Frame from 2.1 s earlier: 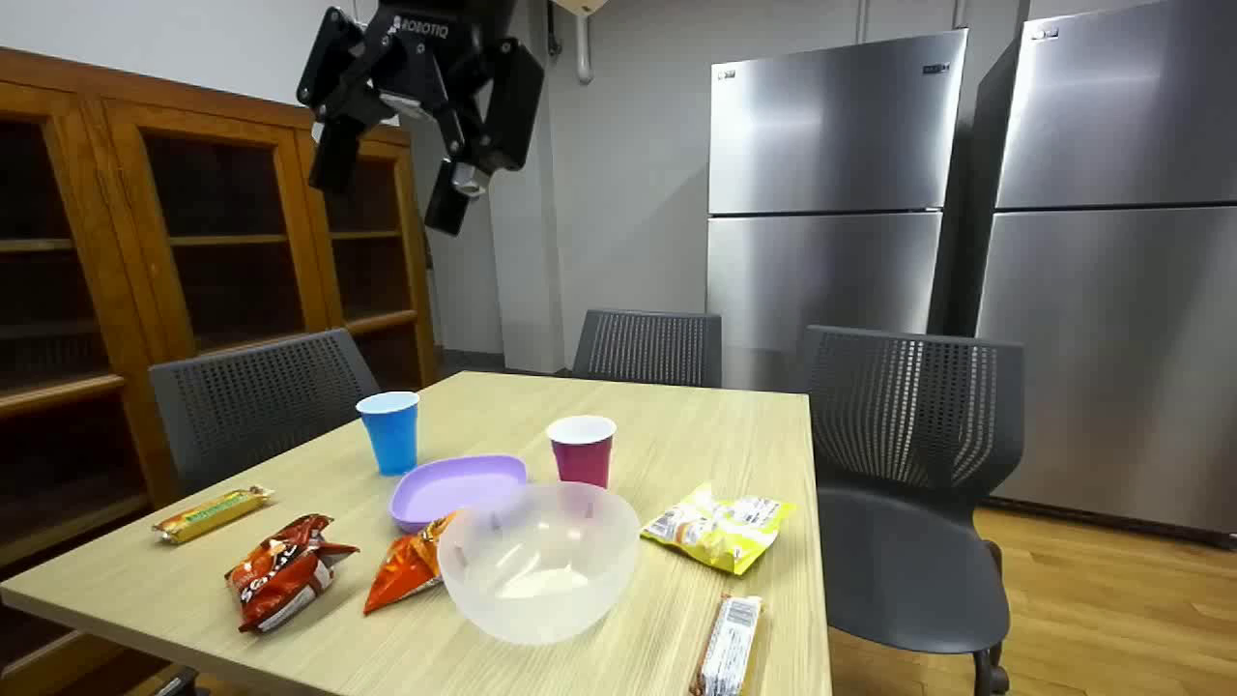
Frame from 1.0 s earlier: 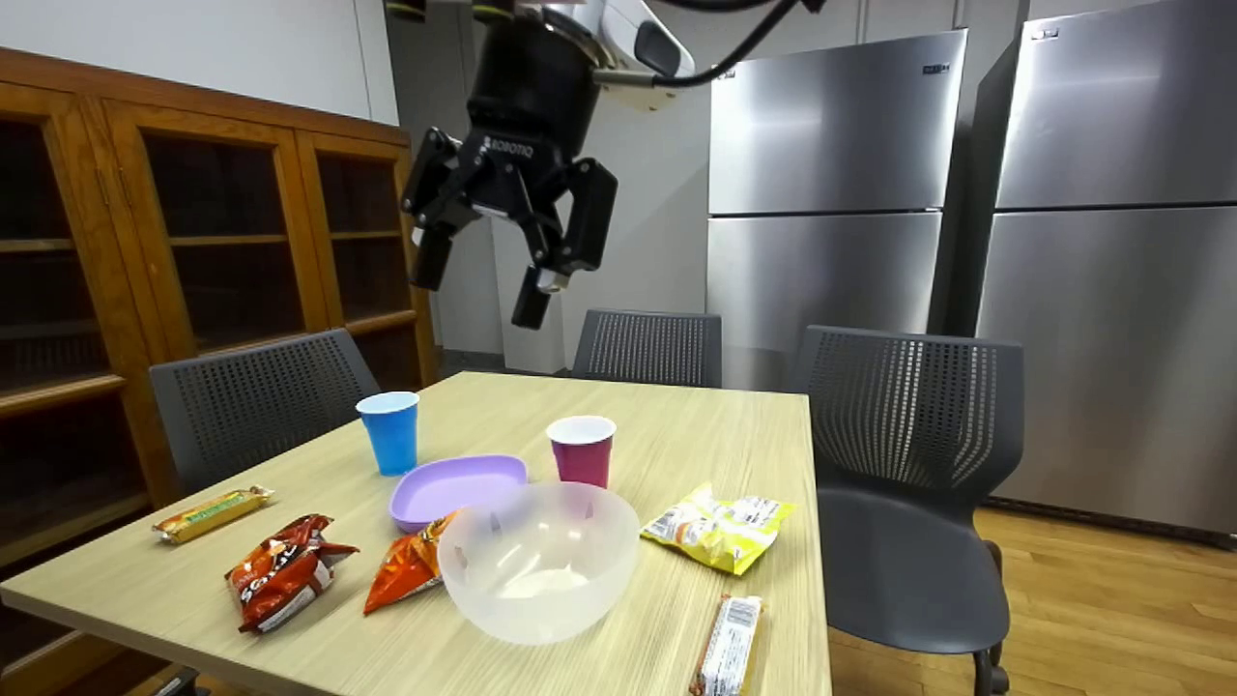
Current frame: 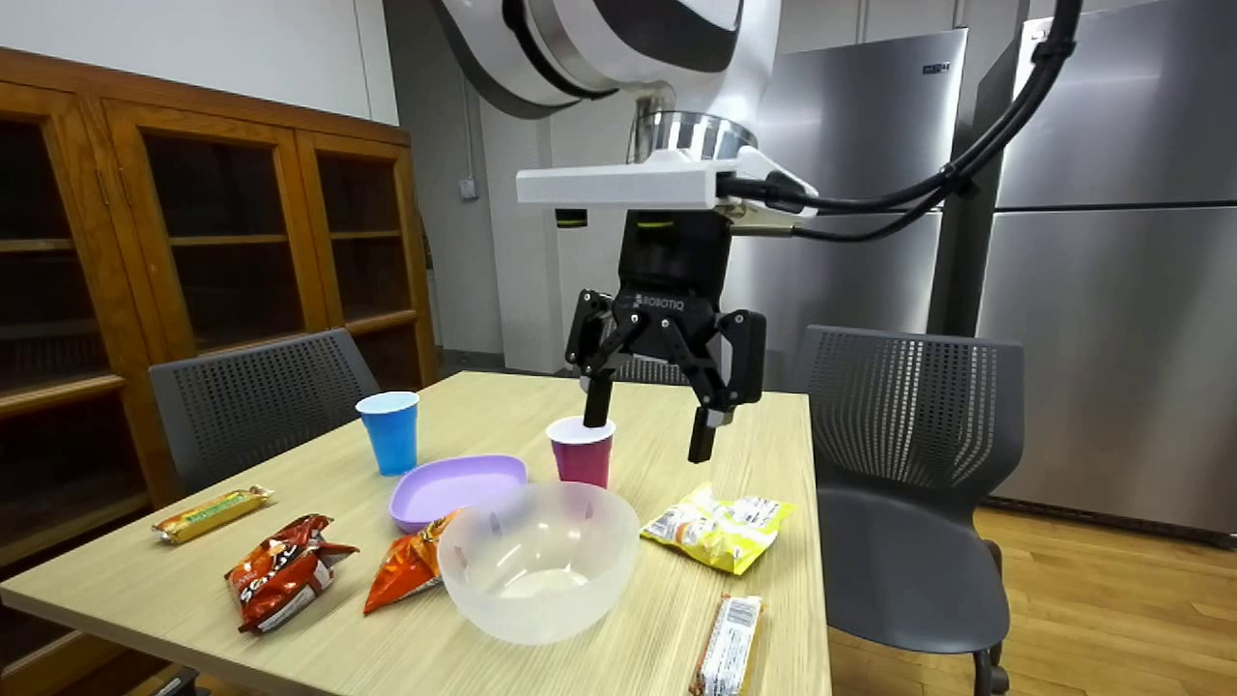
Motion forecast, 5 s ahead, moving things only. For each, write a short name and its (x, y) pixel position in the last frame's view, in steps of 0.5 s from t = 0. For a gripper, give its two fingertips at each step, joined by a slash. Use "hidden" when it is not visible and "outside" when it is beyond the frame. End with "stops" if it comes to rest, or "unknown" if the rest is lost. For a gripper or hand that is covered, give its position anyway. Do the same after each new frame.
gripper: (701, 461)/(599, 431) (715, 467)/(611, 437) (736, 469)/(635, 445) (771, 532)/(672, 508) (785, 587)/(685, 562) (793, 616)/(694, 590) (782, 649)/(683, 622) (789, 673)/(690, 643) (794, 673)/(695, 643) (796, 674)/(698, 645) (765, 675)/(720, 662)

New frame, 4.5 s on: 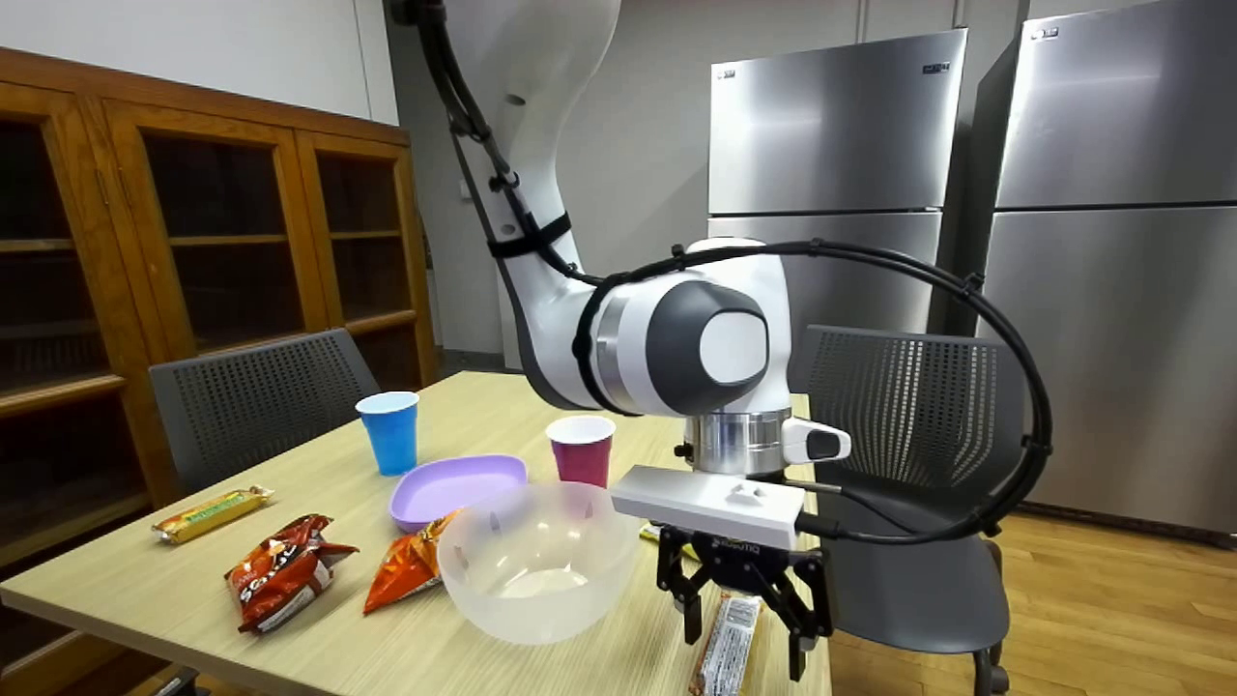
silver and brown snack bar: (729, 648) (735, 641) (741, 635) (751, 582) (743, 529) (700, 478) (650, 426) (584, 399) (540, 380) (528, 380) (519, 397)
gripper: (796, 674)/(698, 645) (767, 675)/(719, 661) (767, 661)/(724, 649) (780, 603)/(736, 593) (773, 546)/(728, 539) (735, 486)/(693, 483) (677, 436)/(639, 437) (603, 405)/(569, 408) (558, 385)/(527, 388) (548, 387)/(520, 389) (538, 404)/(511, 405)

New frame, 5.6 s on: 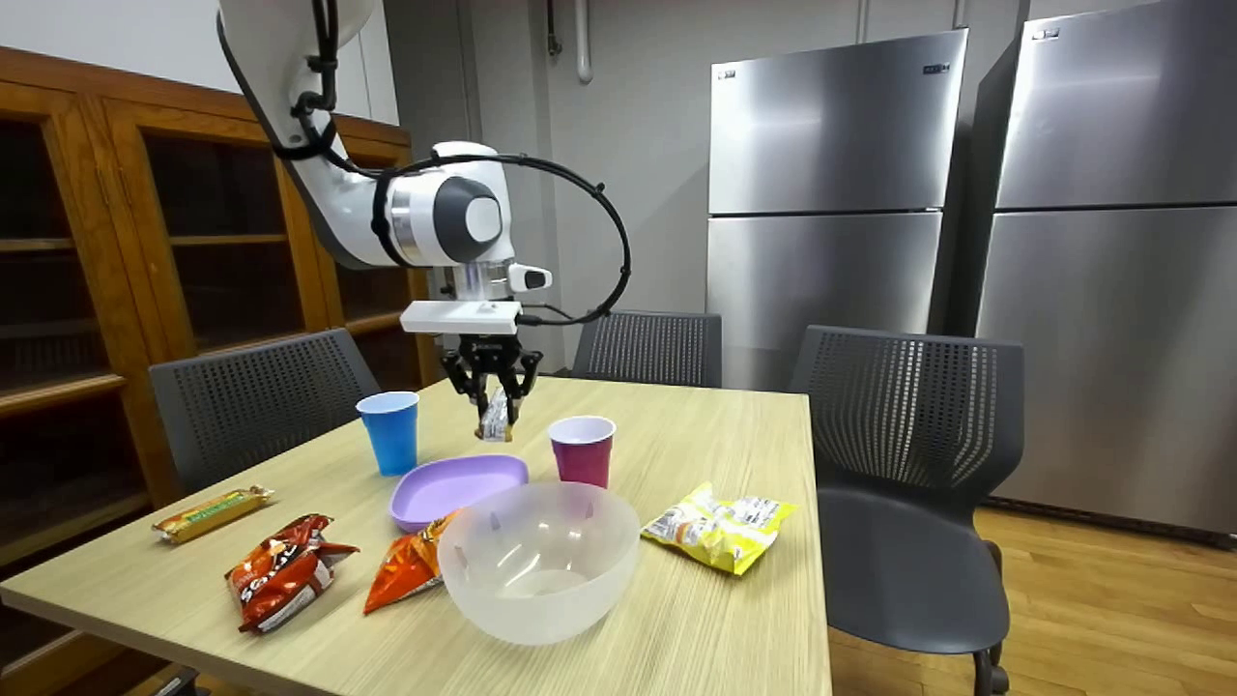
silver and brown snack bar: (495, 416) (484, 439) (482, 454) (487, 467) (486, 475) (483, 489) stops
gripper: (513, 421)/(488, 421) (502, 444)/(477, 444) (500, 460)/(474, 460) (505, 471)/(480, 471) (511, 474)/(476, 474) (526, 444)/(469, 445) (518, 412)/(459, 414) (517, 414)/(458, 416) (486, 417)/(428, 417) (431, 421)/(370, 422) (387, 424)/(323, 425)

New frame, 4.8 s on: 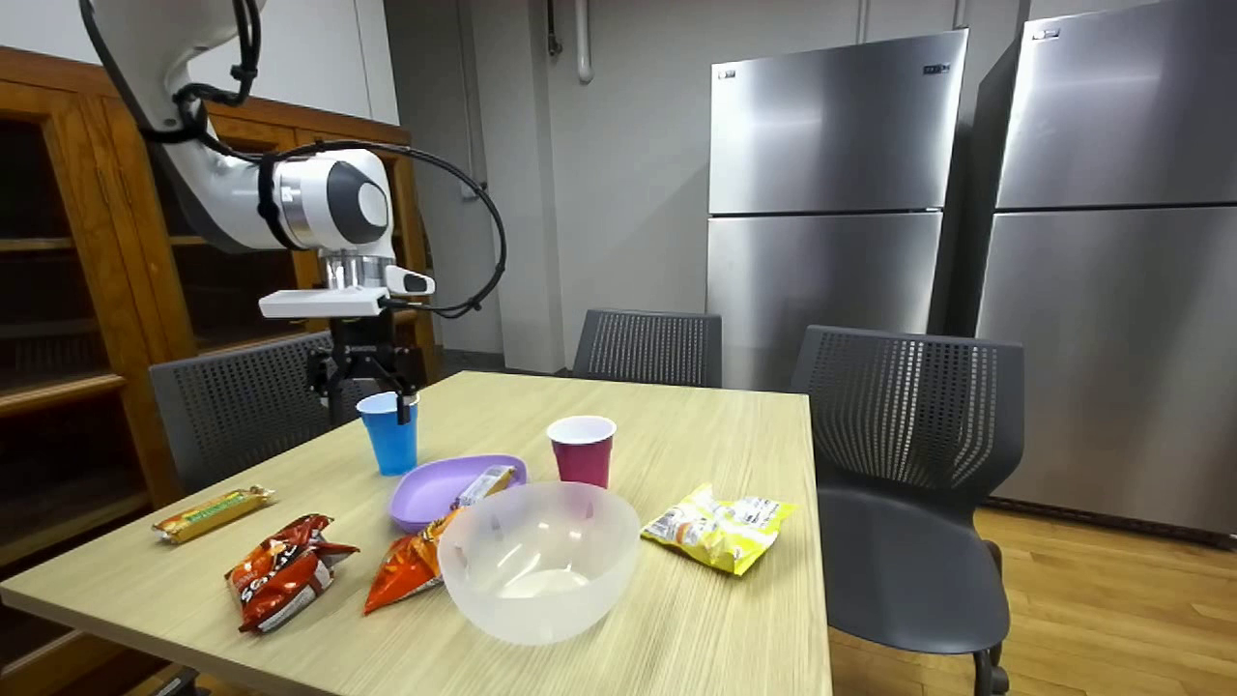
gripper: (405, 422)/(341, 424) (362, 427)/(295, 428) (357, 428)/(290, 428) (357, 430)/(290, 431) (319, 442)/(250, 444) (288, 447)/(223, 445) (266, 464)/(208, 458) (246, 483)/(189, 476) (237, 505)/(187, 495) (245, 510)/(196, 500) (241, 513)/(210, 506)

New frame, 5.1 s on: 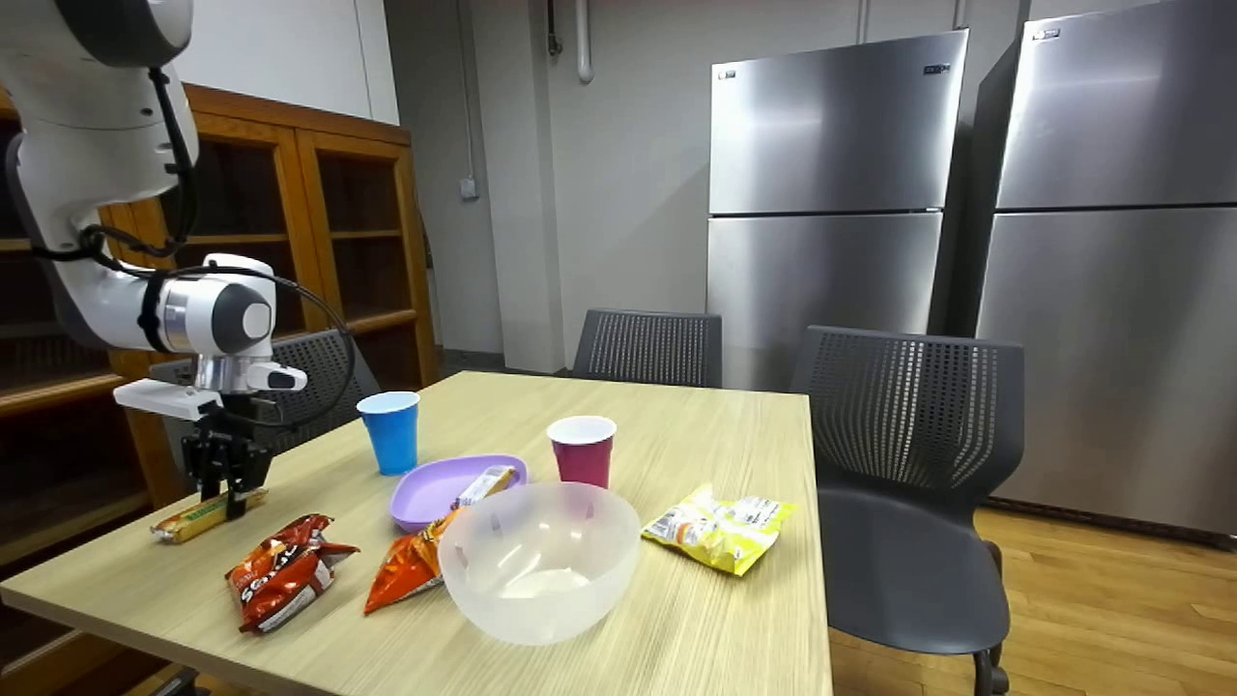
orange and green snack bar: (209, 512) (215, 503) (236, 476) (271, 466) (304, 473) (335, 476) (374, 476) (407, 468) (423, 478) (435, 492) (439, 497)
gripper: (240, 513)/(213, 507) (244, 505)/(222, 500) (261, 472)/(237, 468) (298, 465)/(271, 462) (328, 476)/(298, 475) (361, 476)/(331, 475) (399, 476)/(370, 474) (434, 470)/(406, 468) (449, 472)/(422, 469) (452, 466)/(396, 459) (414, 459)/(353, 450)

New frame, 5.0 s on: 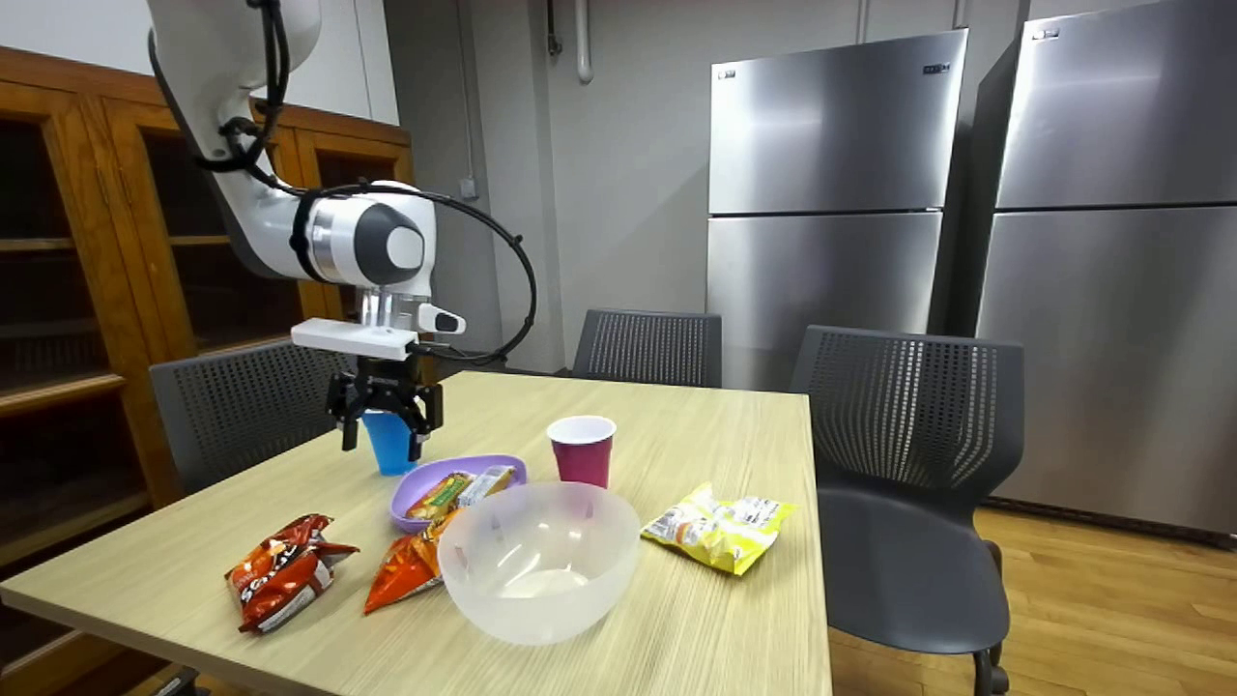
red chip bag: (286, 572) (286, 572) (286, 572) (286, 572) (286, 572) (285, 572) (282, 574) (276, 574) (274, 559) (293, 520) (318, 469)
gripper: (414, 459)/(353, 450) (390, 470)/(326, 460) (390, 470)/(325, 460) (380, 487)/(313, 478) (363, 515)/(291, 507) (352, 533)/(277, 525) (339, 541)/(286, 535) (313, 542)/(305, 541) (307, 537)/(307, 537) (316, 481)/(315, 481) (334, 429)/(334, 429)

